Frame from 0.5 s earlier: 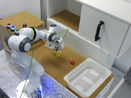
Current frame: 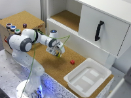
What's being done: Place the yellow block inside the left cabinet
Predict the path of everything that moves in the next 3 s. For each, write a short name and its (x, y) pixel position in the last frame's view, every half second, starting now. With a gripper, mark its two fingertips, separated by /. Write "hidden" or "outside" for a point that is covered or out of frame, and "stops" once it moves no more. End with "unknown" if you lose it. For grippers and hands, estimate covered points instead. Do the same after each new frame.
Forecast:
yellow block: (58, 55) (59, 50) (59, 46) (60, 39) (62, 24) (64, 23) (66, 22)
gripper: (61, 54)/(56, 51) (61, 54)/(57, 51) (60, 52)/(58, 51) (61, 37)/(60, 36) (63, 24)/(61, 23) (67, 20)/(65, 19) (65, 18)/(61, 16)

